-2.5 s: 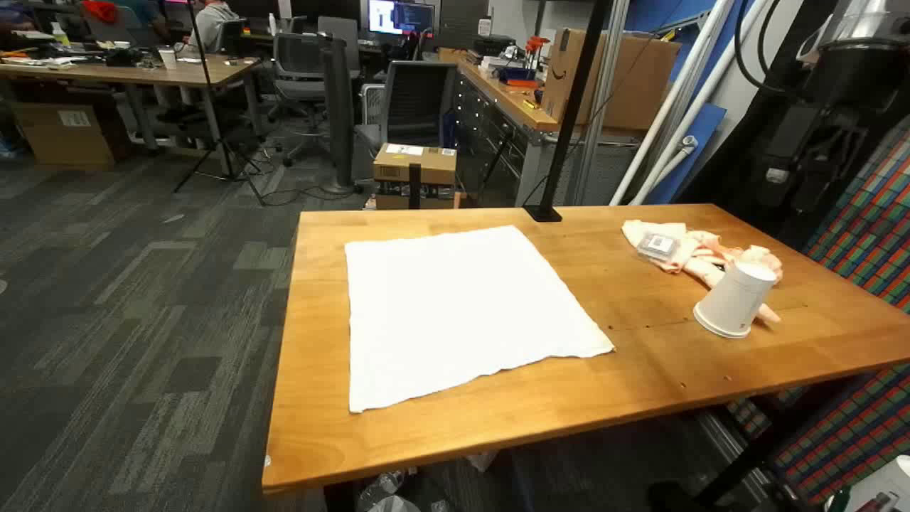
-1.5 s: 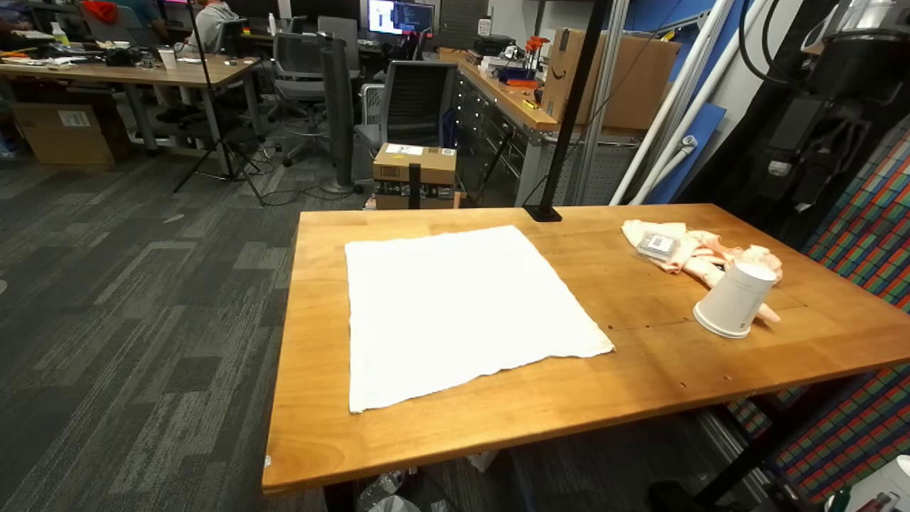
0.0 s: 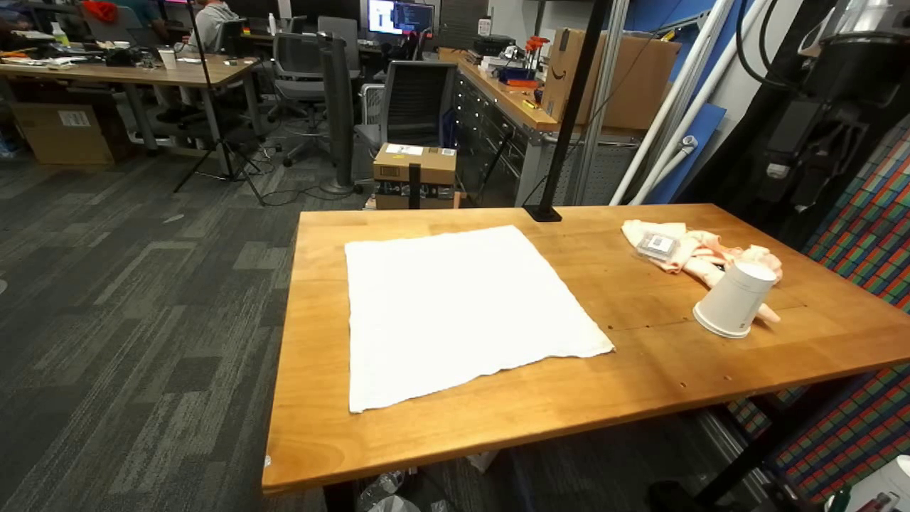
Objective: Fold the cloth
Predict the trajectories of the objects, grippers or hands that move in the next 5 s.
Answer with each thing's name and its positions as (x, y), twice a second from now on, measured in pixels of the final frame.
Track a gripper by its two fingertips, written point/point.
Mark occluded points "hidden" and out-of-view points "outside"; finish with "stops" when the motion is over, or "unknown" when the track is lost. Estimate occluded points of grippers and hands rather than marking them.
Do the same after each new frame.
white cloth: (459, 309) (459, 309) (459, 309) (459, 309) (459, 309) (459, 309) (462, 309) (467, 307) (485, 309) (513, 314) (521, 317)
gripper: (803, 204)/(772, 200) (743, 221)/(714, 228) (678, 267)/(652, 290) (632, 286)/(605, 315) (610, 297)/(584, 326) (598, 313)/(573, 342) (603, 322)/(577, 349) (606, 325)/(587, 344) (613, 330)/(609, 334) (662, 317)/(658, 321) (664, 301)/(660, 307)

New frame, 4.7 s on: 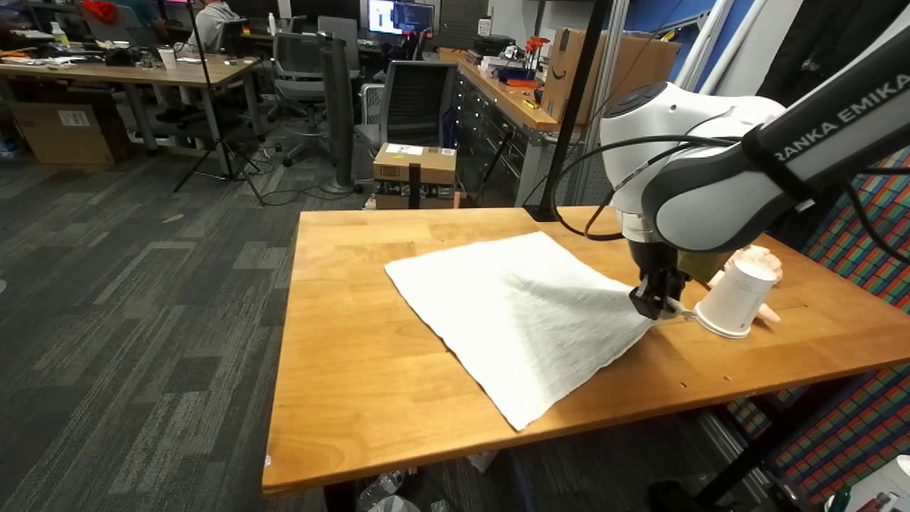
white cloth: (523, 316) (519, 317) (514, 318) (506, 320) (496, 319) (489, 317) (484, 316) (475, 304) (470, 303) stops
gripper: (672, 308)/(668, 313) (650, 301)/(646, 306) (598, 303)/(595, 309) (560, 299)/(558, 304) (527, 276)/(523, 281) (493, 284)/(489, 289) (467, 273)/(464, 277) (454, 239)/(451, 242) (443, 248)/(440, 251) (423, 272)/(419, 275) (421, 267)/(403, 279)

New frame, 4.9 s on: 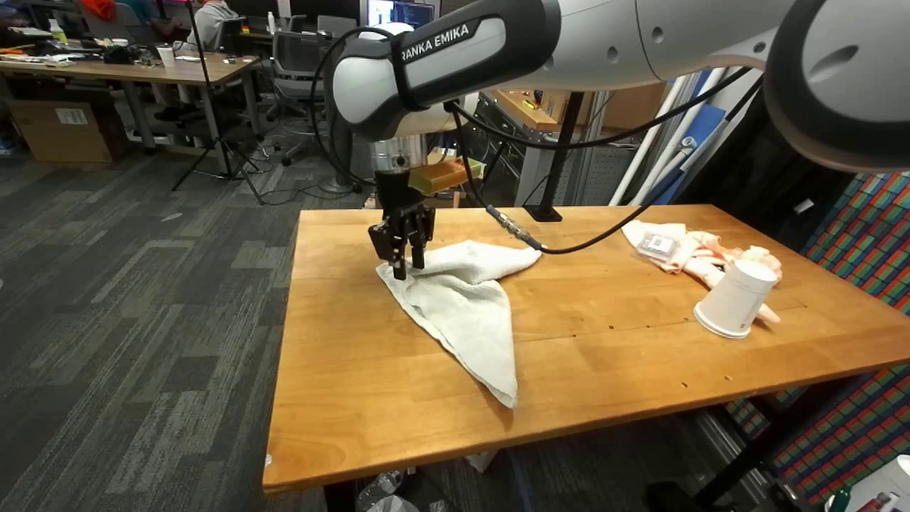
gripper: (420, 269)/(403, 279) (452, 252)/(422, 269) (519, 235)/(494, 251) (559, 228)/(539, 246) (558, 208)/(544, 228) (540, 215)/(528, 235) (529, 238)/(518, 255) (532, 257)/(521, 274) (533, 261)/(526, 272) (533, 263)/(531, 265) (531, 246)/(531, 247)

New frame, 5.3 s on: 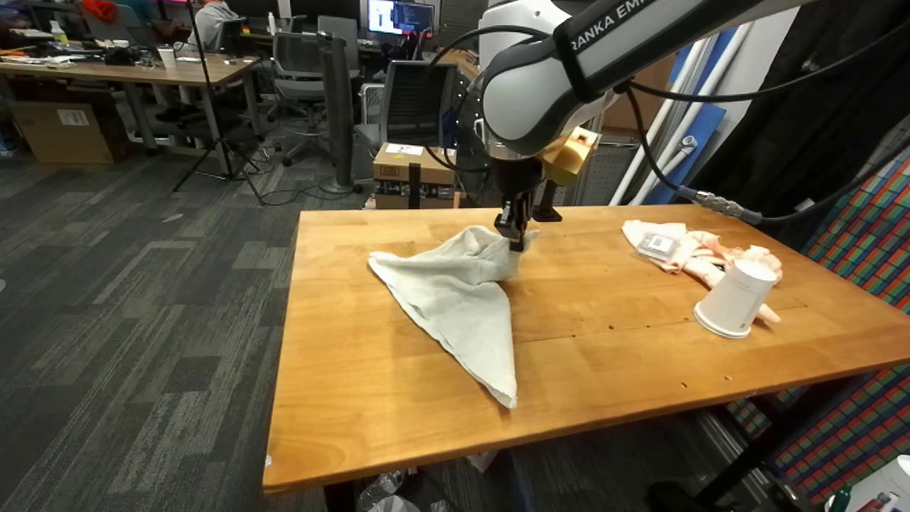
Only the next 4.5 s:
white cloth: (461, 300) (462, 308) (463, 316) (464, 324) (465, 331) (461, 337) (458, 342) stops
gripper: (519, 248)/(518, 249) (512, 288)/(512, 290) (524, 316)/(524, 318) (527, 339)/(526, 341) (525, 356)/(525, 358) (515, 361)/(514, 364) (497, 379)/(496, 382) (498, 366)/(493, 371) (521, 339)/(495, 360) (535, 313)/(503, 340)

